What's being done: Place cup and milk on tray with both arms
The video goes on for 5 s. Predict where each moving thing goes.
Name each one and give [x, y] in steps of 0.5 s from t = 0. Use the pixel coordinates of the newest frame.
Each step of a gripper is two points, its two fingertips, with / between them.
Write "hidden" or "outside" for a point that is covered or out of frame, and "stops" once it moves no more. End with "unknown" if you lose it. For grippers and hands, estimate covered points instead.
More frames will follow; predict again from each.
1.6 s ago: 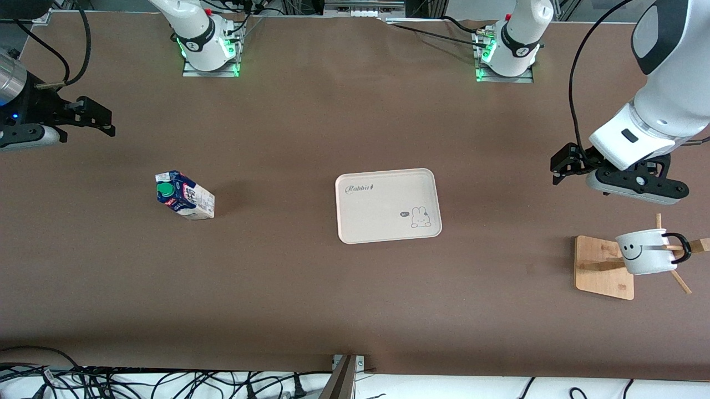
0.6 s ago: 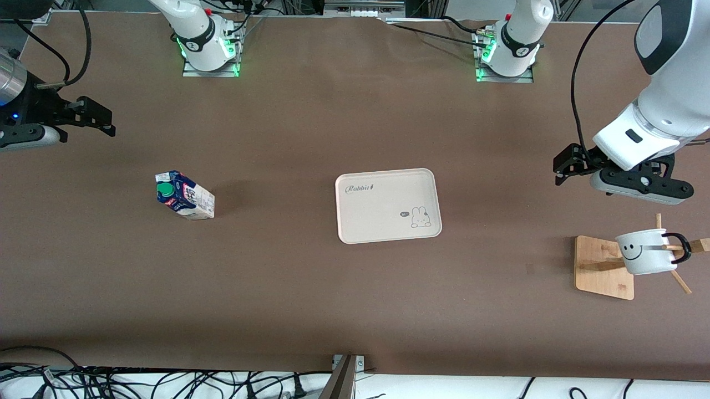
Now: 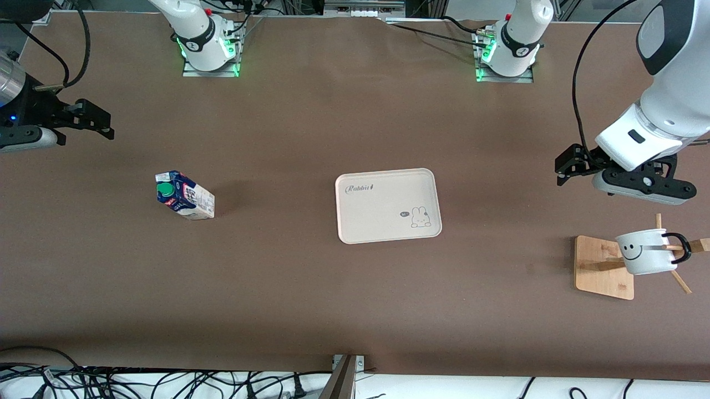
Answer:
blue and white milk carton: [185, 196] [185, 196] [185, 196] [185, 196] [185, 196] [185, 196] [186, 196] [187, 198] [190, 199] [220, 199] [278, 195]
robot's right gripper: [67, 141]/[111, 136] [67, 142]/[111, 136] [70, 145]/[113, 140] [75, 153]/[118, 148] [119, 171]/[156, 165] [150, 184]/[183, 178] [159, 185]/[188, 179] [165, 185]/[183, 182] [168, 187]/[183, 184] [198, 181]/[214, 178] [288, 167]/[304, 165]

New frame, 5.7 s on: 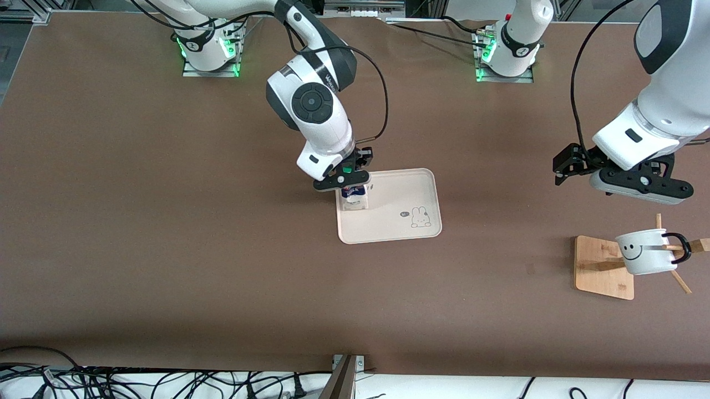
robot's left gripper: [558, 181]/[604, 191] [558, 181]/[604, 191] [558, 181]/[604, 191] [559, 181]/[605, 191] [559, 182]/[605, 191] [561, 182]/[607, 191] [561, 182]/[607, 191] [559, 182]/[605, 192] [560, 197]/[607, 206] [559, 201]/[605, 210] [557, 222]/[602, 227]
robot's right gripper: [342, 170]/[357, 168] [341, 176]/[356, 173] [333, 178]/[365, 174] [277, 169]/[314, 170] [176, 167]/[216, 168] [109, 144]/[150, 143] [90, 140]/[133, 137] [84, 140]/[127, 138] stops

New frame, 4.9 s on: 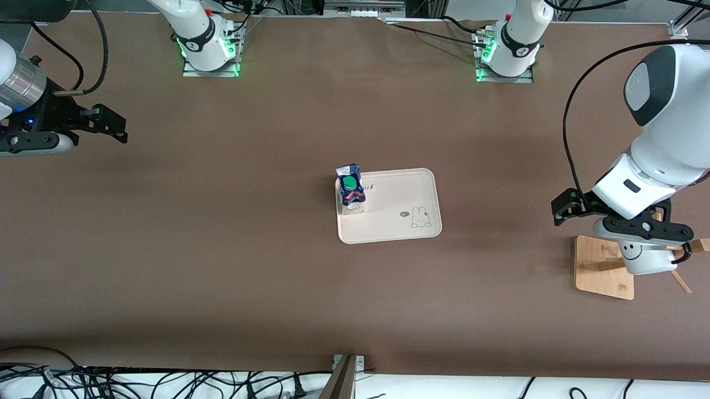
white smiley mug: [649, 252] [649, 252] [649, 252] [649, 252] [649, 252] [651, 256] [652, 257] [655, 258] [634, 253] [597, 222] [531, 178]
robot's left gripper: [557, 221]/[602, 227] [560, 228]/[604, 228] [573, 258]/[615, 252] [588, 248]/[624, 240] [607, 239]/[639, 229] [611, 250]/[635, 244] [622, 252]/[636, 248] [627, 252]/[630, 251] [607, 246]/[610, 246] [572, 212]/[575, 212] [520, 159]/[524, 159]

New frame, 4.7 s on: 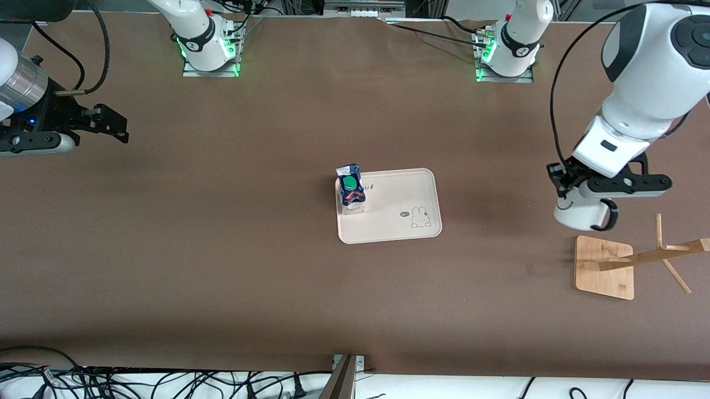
white smiley mug: [584, 209] [506, 163] hidden hidden hidden hidden [420, 198] stops
robot's left gripper: [559, 192]/[563, 192] [493, 142]/[496, 142] [436, 148]/[439, 148] [405, 187]/[408, 187] [398, 191]/[401, 190] [393, 199]/[413, 195] [433, 201]/[470, 200] [532, 187]/[576, 193] [591, 153]/[638, 156] [582, 156]/[627, 160] [583, 156]/[629, 160]

